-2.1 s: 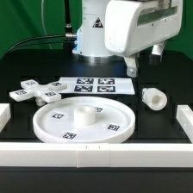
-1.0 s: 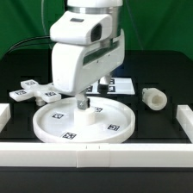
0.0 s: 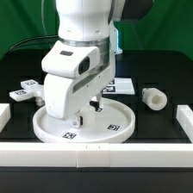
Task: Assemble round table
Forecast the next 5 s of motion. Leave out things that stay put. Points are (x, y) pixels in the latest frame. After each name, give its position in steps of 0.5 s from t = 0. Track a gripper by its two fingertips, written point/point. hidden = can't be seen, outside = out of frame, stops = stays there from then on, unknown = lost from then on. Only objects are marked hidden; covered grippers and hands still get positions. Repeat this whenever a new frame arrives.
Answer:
white round tabletop: (84, 121) (86, 119) (94, 121) (113, 125) (127, 126) (133, 126) stops
gripper: (77, 125)/(93, 110) (81, 122)/(91, 112) (87, 123)/(96, 113) (107, 128)/(115, 117) (120, 129)/(127, 118) (129, 129)/(136, 118) (126, 132)/(137, 115) (123, 98)/(141, 87) (148, 84)/(169, 77) (148, 83)/(169, 75) (150, 82)/(173, 77)

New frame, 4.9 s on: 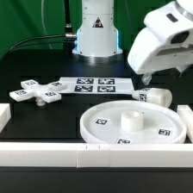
white round tabletop: (133, 126) (133, 126) (133, 126) (132, 126) (131, 124) (129, 123) stops
white cylindrical table leg: (154, 97) (154, 97) (154, 97) hidden hidden hidden hidden hidden (145, 70) (148, 74) (144, 76)
gripper: (150, 83)/(173, 78) (145, 82)/(168, 77) (142, 84)/(164, 80) (145, 98)/(166, 92) (146, 99)/(165, 94) (149, 99)/(162, 95) (147, 81)/(161, 77) (143, 78)/(157, 73) (140, 71)/(156, 67) (140, 73)/(157, 69) (139, 68)/(158, 66)

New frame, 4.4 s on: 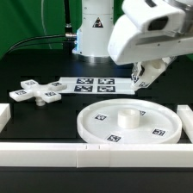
white cylindrical table leg: (148, 74) (145, 76) (141, 78) (135, 81) (134, 86) (134, 89) (135, 93) (132, 96) (130, 96) stops
gripper: (141, 74)/(157, 70) (139, 67)/(158, 64) (135, 69)/(155, 67) (126, 75)/(145, 74) (124, 80)/(143, 78) (124, 83)/(143, 82) (125, 88)/(144, 85) (124, 90)/(143, 88) (118, 90)/(147, 87) (111, 76)/(141, 74) (109, 78)/(139, 76)

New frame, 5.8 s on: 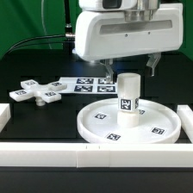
white cylindrical table leg: (129, 96) (129, 96) (129, 97) (129, 97) (131, 97) (133, 97) stops
gripper: (116, 81)/(145, 76) (112, 86)/(142, 81) (118, 86)/(137, 83) (118, 85)/(140, 84) (122, 84)/(144, 85) (124, 84)/(142, 86) (130, 83)/(140, 88) (136, 82)/(138, 89) (133, 81)/(140, 90) (126, 83)/(148, 89) (124, 84)/(155, 87)

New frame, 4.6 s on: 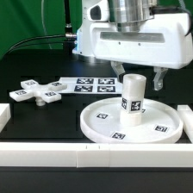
gripper: (126, 83)/(151, 89) (123, 85)/(155, 87) (121, 87)/(156, 84) (122, 90)/(152, 84) (129, 93)/(147, 82) (130, 94)/(139, 83) (140, 98)/(132, 85) (139, 99)/(124, 86) (138, 99)/(125, 86) (133, 97)/(126, 89) (129, 97)/(131, 89)

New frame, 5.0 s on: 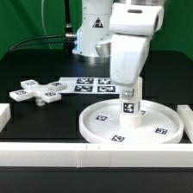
gripper: (129, 97)/(131, 89) (125, 96)/(137, 90) (121, 94)/(140, 91) (122, 93)/(144, 93) (123, 92)/(143, 94) (127, 90)/(140, 96) (131, 90)/(138, 96) (136, 89)/(133, 97) (139, 88)/(132, 98) (137, 88)/(141, 98) (131, 89)/(152, 97)

